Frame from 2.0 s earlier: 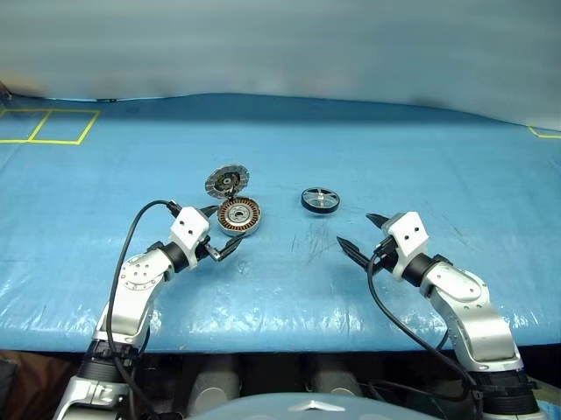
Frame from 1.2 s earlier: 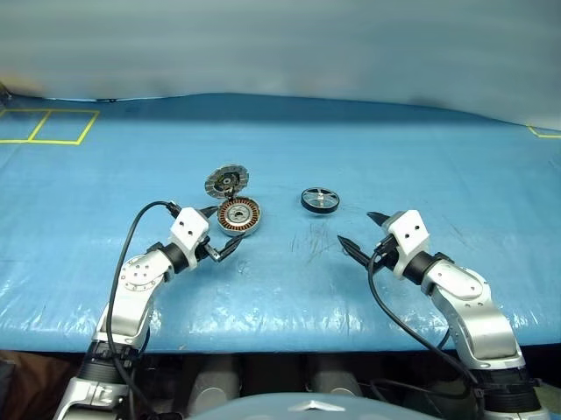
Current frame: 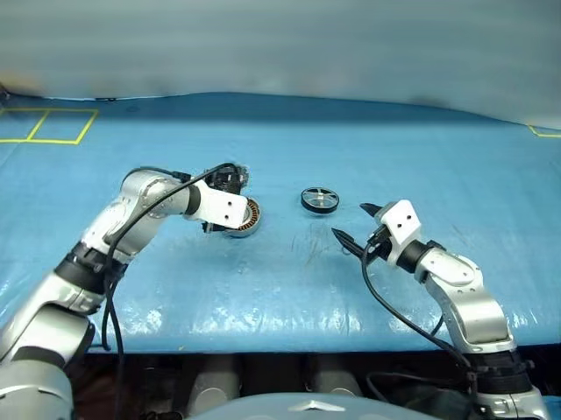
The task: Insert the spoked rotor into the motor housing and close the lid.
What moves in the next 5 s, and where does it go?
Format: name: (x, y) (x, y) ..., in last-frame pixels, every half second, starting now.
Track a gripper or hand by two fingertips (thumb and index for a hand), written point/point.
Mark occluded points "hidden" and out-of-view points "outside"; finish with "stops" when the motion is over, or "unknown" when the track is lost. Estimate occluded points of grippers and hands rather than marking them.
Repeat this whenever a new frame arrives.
motor housing with copper coils: (239, 216) (239, 216) (239, 216) (239, 216) (239, 216) (241, 218) (240, 215) (240, 214) (242, 214) (246, 216) (252, 230)
round grey motor lid: (227, 181) (227, 181) (227, 181) (227, 181) (227, 181) (233, 180) (227, 179) (228, 184) (230, 183) (235, 185) (241, 195)
left gripper: (237, 193)/(230, 227) (240, 197)/(227, 226) (243, 200)/(224, 224) (245, 203)/(224, 226) (245, 207)/(226, 229) (245, 212)/(228, 228) (243, 213)/(229, 227) (244, 213)/(230, 227) (245, 213)/(232, 227) (248, 215)/(235, 230) (254, 226)/(240, 242)

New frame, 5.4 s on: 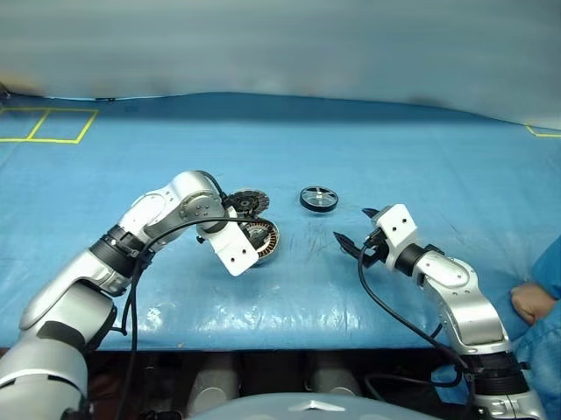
motor housing with copper coils: (257, 241) (258, 246) (259, 249) (260, 249) (337, 202) (401, 235) (386, 240) (383, 241) (383, 241) (383, 242) (375, 243)
round grey motor lid: (246, 204) (253, 208) (257, 210) (258, 209) (344, 160) (422, 204) (406, 207) (404, 207) (406, 207) (406, 208) (396, 210)
left gripper: (258, 235)/(245, 252) (260, 243)/(246, 259) (265, 253)/(252, 278) (269, 240)/(273, 274) (263, 240)/(269, 270) (252, 234)/(261, 262) (247, 218)/(262, 239) (245, 214)/(261, 233) (248, 216)/(266, 234) (247, 217)/(265, 234) (242, 219)/(261, 235)
right gripper: (361, 209)/(333, 232) (360, 207)/(331, 229) (358, 214)/(329, 236) (360, 230)/(332, 251) (362, 231)/(333, 252) (363, 231)/(334, 252) (367, 232)/(338, 252) (380, 234)/(356, 257) (384, 234)/(379, 260) (387, 241)/(386, 267) (376, 242)/(380, 262)
human hand: (513, 300)/(529, 323) (512, 299)/(529, 322) (399, 229)/(400, 236) (273, 234)/(283, 248) (354, 192)/(363, 203) (419, 236)/(422, 252) (423, 242)/(419, 235) (497, 273)/(511, 291) (491, 285)/(503, 293) (479, 281)/(492, 291) outside

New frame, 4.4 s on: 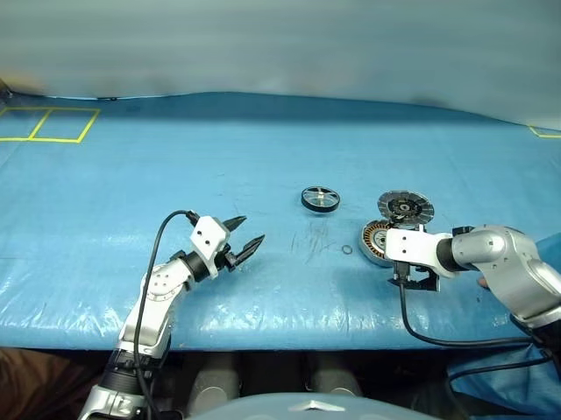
motor housing with copper coils: (383, 241) (385, 243) (336, 242) (287, 245) (283, 245) (279, 244) stops
round grey motor lid: (406, 207) (407, 211) (352, 208) (295, 208) (287, 208) (280, 207) (275, 205) stops
small dark ring washer: (347, 249) (347, 249) hidden hidden hidden hidden (345, 249) (345, 249) (337, 252) (280, 243) (278, 242)
left gripper: (247, 217)/(266, 234) (245, 218)/(263, 234) (234, 222)/(253, 238) (224, 225)/(243, 241) (229, 226)/(247, 244) (235, 228)/(252, 247) (240, 229)/(256, 249) (242, 231)/(258, 252) (243, 233)/(257, 255) (239, 235)/(255, 256) (238, 237)/(255, 257)
right gripper: (387, 241)/(386, 269) (387, 242)/(389, 262) (336, 241)/(341, 260) (286, 245)/(294, 262) (309, 241)/(306, 258) (333, 237)/(317, 254) (351, 233)/(325, 249) (351, 244)/(339, 250) (339, 248)/(330, 255) (284, 237)/(277, 248) (284, 235)/(274, 249)

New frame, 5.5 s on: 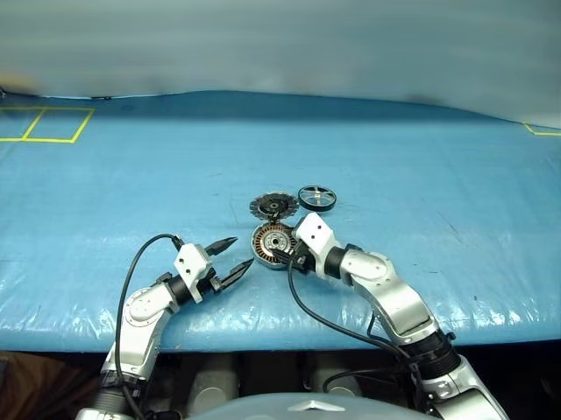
right gripper: (283, 234)/(271, 249) (272, 233)/(268, 241) (272, 236)/(270, 240) (286, 227)/(284, 231) (302, 215)/(300, 219) (312, 206)/(304, 213) (285, 225)/(280, 231) (274, 235)/(270, 241) (274, 236)/(271, 241) (280, 230)/(277, 235) (295, 212)/(291, 217)

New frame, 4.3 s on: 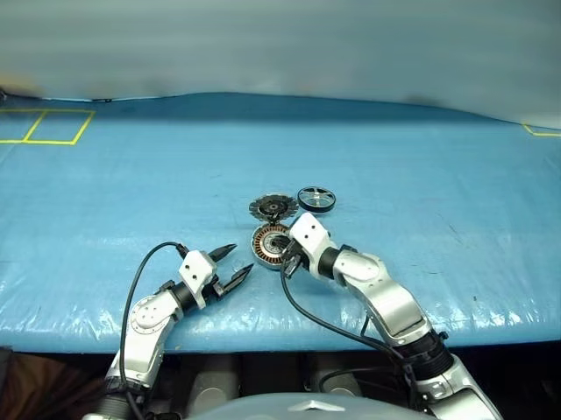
spoked rotor: (316, 199) (316, 199) (316, 199) (316, 199) (316, 199) (317, 202) (319, 201) (319, 201) (319, 201) (320, 202) (326, 203)
right gripper: (274, 237)/(271, 241) (289, 219)/(285, 224) (304, 201)/(300, 207) (315, 183)/(309, 198) (318, 194)/(313, 201) (321, 200)/(317, 205) (324, 195)/(320, 203) (325, 196)/(320, 203) (326, 199)/(321, 205) (327, 201)/(322, 207) (330, 204)/(326, 210)

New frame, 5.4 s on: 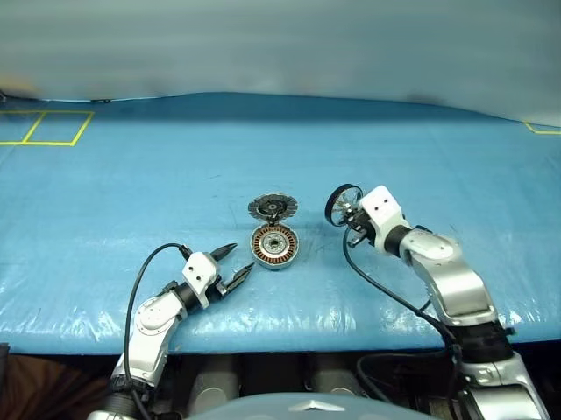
spoked rotor: (345, 205) (305, 242) (291, 248) (287, 241) (283, 238) (276, 241) (274, 242) stops
right gripper: (349, 207)/(345, 213) (314, 243)/(311, 250) (298, 244)/(297, 251) (293, 238)/(292, 246) (289, 234)/(288, 244) (283, 232)/(280, 249) (271, 232)/(263, 250) (270, 237)/(267, 242) (275, 237)/(272, 241) (316, 194)/(313, 199) (259, 190)/(255, 195)

